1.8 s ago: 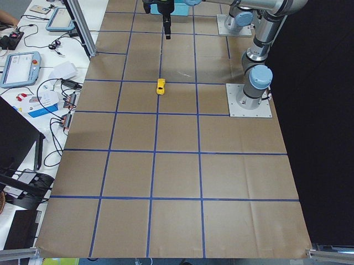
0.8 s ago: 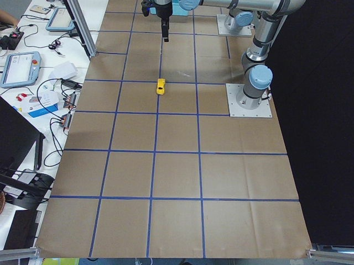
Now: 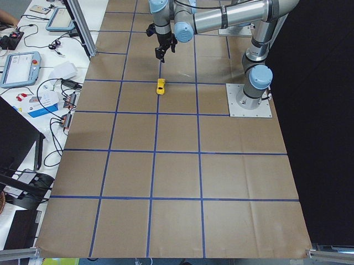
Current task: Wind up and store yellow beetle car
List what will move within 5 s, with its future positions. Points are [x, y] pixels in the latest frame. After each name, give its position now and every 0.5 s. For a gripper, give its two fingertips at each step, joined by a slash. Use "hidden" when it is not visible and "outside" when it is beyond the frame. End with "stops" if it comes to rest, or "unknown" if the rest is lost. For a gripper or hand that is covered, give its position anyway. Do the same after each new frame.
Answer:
yellow beetle toy car: [160, 87] [160, 87] [160, 87] [160, 87] [160, 87] [161, 87] [162, 85] [162, 82] stops
robot's left gripper: [164, 63]/[174, 54] [159, 71]/[172, 68] [154, 75]/[167, 76] [154, 80]/[167, 80] [156, 82]/[167, 82] [159, 84]/[167, 84] [159, 83]/[165, 83] [160, 76]/[166, 76] [161, 72]/[167, 73] [161, 74]/[167, 75] [161, 77]/[167, 77]

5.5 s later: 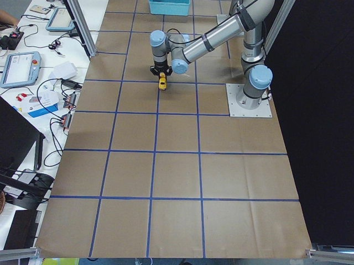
yellow beetle toy car: [163, 82] [162, 84] [162, 85] [162, 87] [161, 89] [161, 92] [161, 94] [160, 97] [161, 99] [161, 102] [161, 104]
robot's left gripper: [161, 78]/[166, 78] [161, 80]/[167, 80] [161, 81]/[166, 81] [160, 85]/[166, 85] [160, 86]/[166, 86] [159, 89]/[165, 90] [159, 92]/[165, 92] [159, 94]/[164, 94] [159, 97]/[165, 97] [159, 100]/[165, 99] [159, 101]/[165, 101]

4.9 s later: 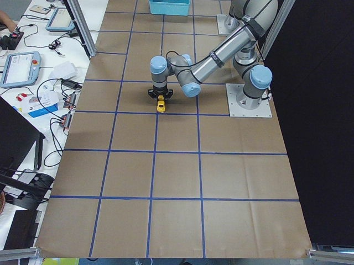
yellow beetle toy car: [161, 104] [161, 103] [161, 101] hidden hidden hidden hidden hidden hidden [160, 19] [160, 19]
robot's left gripper: [159, 101]/[165, 101] [159, 103]/[165, 103] [157, 103]/[167, 103] [153, 101]/[168, 101] [151, 89]/[165, 85] [150, 65]/[163, 59] [154, 48]/[163, 38] [162, 40]/[168, 29] [167, 34]/[167, 22] stops
robot's right gripper: outside outside outside outside outside outside outside outside outside outside [165, 13]/[154, 11]

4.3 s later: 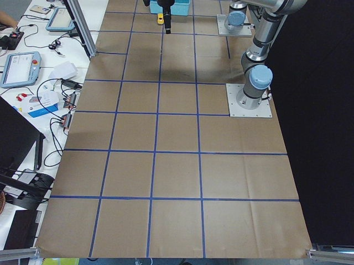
yellow beetle toy car: [160, 19] [160, 19] [160, 19] [160, 19] [157, 17] [154, 14] hidden hidden hidden hidden hidden
robot's left gripper: [168, 34]/[168, 22] [169, 33]/[168, 22] [168, 34]/[167, 23] [165, 36]/[165, 25] [163, 40]/[163, 28] [167, 39]/[168, 28] stops
robot's right gripper: outside [163, 7]/[152, 5] [166, 16]/[155, 15] [166, 20]/[157, 19] [162, 19]/[157, 18] [156, 9]/[151, 7] outside outside outside [175, 3]/outside [172, 1]/outside

